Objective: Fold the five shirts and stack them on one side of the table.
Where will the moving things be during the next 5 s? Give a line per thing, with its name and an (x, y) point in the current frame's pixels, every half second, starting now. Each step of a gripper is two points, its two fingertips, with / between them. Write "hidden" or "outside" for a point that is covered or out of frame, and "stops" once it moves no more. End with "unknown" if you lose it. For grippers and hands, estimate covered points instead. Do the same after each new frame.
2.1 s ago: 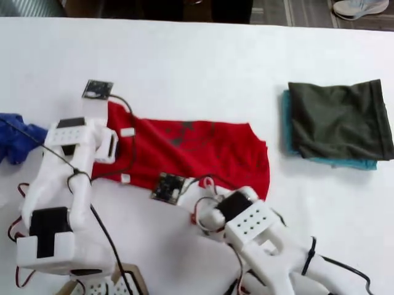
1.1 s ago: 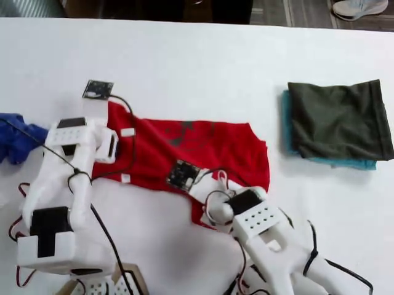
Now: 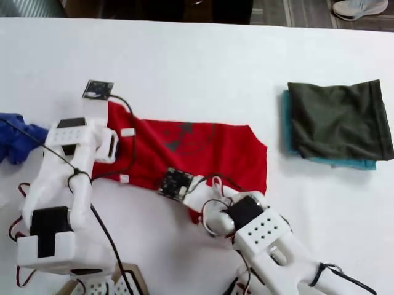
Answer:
red shirt: (184, 161) (184, 161) (184, 161) (182, 159) (178, 155) (173, 151) (171, 149) stops
right gripper: (217, 225)/(228, 214) (215, 229)/(223, 221) (217, 229)/(220, 226) (218, 209)/(222, 206) (217, 185)/(221, 183) (218, 159)/(223, 157) (222, 133)/(226, 130) (219, 135)/(223, 133) (213, 145)/(218, 142) (206, 133)/(214, 128) (205, 134)/(215, 127)

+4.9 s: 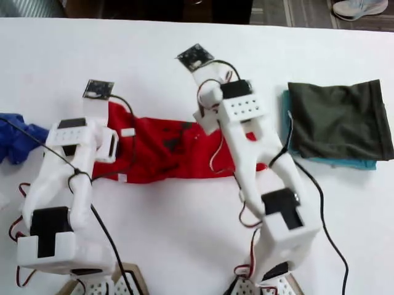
left gripper: (112, 150)/(116, 151) (110, 150)/(114, 151) (104, 165)/(108, 166) (89, 149)/(94, 151) (111, 156)/(116, 158) (94, 167)/(99, 168) (86, 135)/(90, 137) (102, 110)/(106, 111) (87, 109)/(100, 111) (77, 119)/(86, 122) (80, 123)/(88, 125)
right gripper: (207, 125)/(219, 119) (193, 169)/(203, 160) (194, 160)/(205, 152) (236, 148)/(247, 144) (235, 154)/(244, 151) stops

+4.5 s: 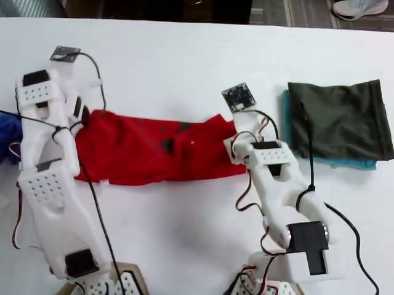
red shirt: (165, 149) (165, 149) (165, 149) (164, 149) (169, 146) (172, 143) (169, 144) stops
left gripper: (77, 119)/(86, 122) (80, 123)/(88, 125) (84, 126)/(89, 128) (87, 129)/(91, 131) (124, 109)/(127, 111) (146, 97)/(150, 99) (110, 113)/(115, 115) (93, 114)/(102, 119) (94, 112)/(105, 119) (98, 111)/(110, 120) (103, 118)/(108, 122)
right gripper: (235, 154)/(244, 151) (235, 154)/(245, 150) (235, 154)/(246, 150) (235, 154)/(247, 150) (261, 144)/(271, 141) (277, 137)/(285, 135) (253, 140)/(261, 140) (243, 142)/(251, 142) stops

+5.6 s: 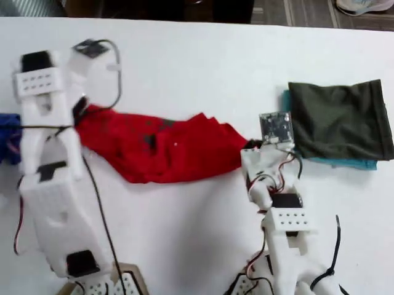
red shirt: (164, 146) (173, 147) (189, 146) (194, 145) (192, 145) (191, 145) (191, 144) (191, 145) stops
left gripper: (76, 120)/(79, 123) (110, 125)/(114, 128) (182, 130)/(185, 133) (179, 132)/(184, 135) (123, 124)/(131, 125) (68, 116)/(78, 115) (59, 152)/(72, 150) (63, 165)/(76, 162) stops
right gripper: (250, 143)/(259, 142) (256, 142)/(264, 142) (295, 149)/(304, 150) (292, 146)/(302, 146) (247, 132)/(258, 130) (202, 119)/(214, 113) (157, 126)/(171, 118) (184, 125)/(195, 120) (199, 136)/(210, 131) (176, 131)/(186, 125) (178, 137)/(184, 132)

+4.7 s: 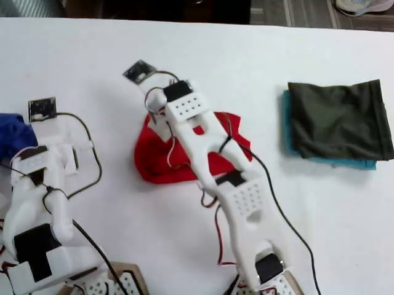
left gripper: (64, 165)/(77, 162) (64, 164)/(77, 162) (64, 163)/(77, 161) (64, 163)/(77, 161) (64, 163)/(77, 161) (64, 163)/(77, 161) (64, 163)/(77, 161) (64, 163)/(77, 161) (61, 164)/(74, 162) (50, 168)/(63, 163) (50, 168)/(63, 163)
right gripper: (161, 130)/(169, 125) (189, 141)/(195, 137) (216, 151)/(220, 149) (213, 135)/(222, 130) (209, 135)/(215, 131) (208, 126)/(213, 124) (222, 129)/(228, 127) (234, 132)/(243, 129) (222, 128)/(236, 122) (160, 121)/(173, 113) (156, 125)/(163, 121)

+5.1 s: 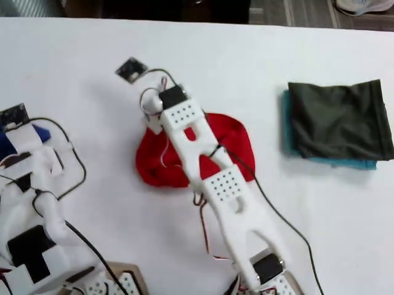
red shirt: (196, 150) (202, 147) (207, 146) (211, 152) (210, 153) (210, 155) stops
left gripper: (50, 168)/(63, 163) (50, 168)/(63, 163) (50, 168)/(63, 163) (50, 168)/(63, 163) (51, 156)/(64, 152) (52, 145)/(64, 142) (80, 134)/(93, 133) (123, 125)/(136, 127) (145, 119)/(157, 123) (126, 117)/(138, 120) (126, 117)/(138, 120)
right gripper: (156, 126)/(161, 122) (179, 106)/(184, 103) (203, 108)/(209, 104) (236, 162)/(249, 158) (206, 165)/(217, 159) (175, 168)/(185, 160) (204, 162)/(216, 155) (238, 153)/(251, 149) (245, 143)/(258, 139) (234, 135)/(247, 131) (233, 138)/(244, 134)

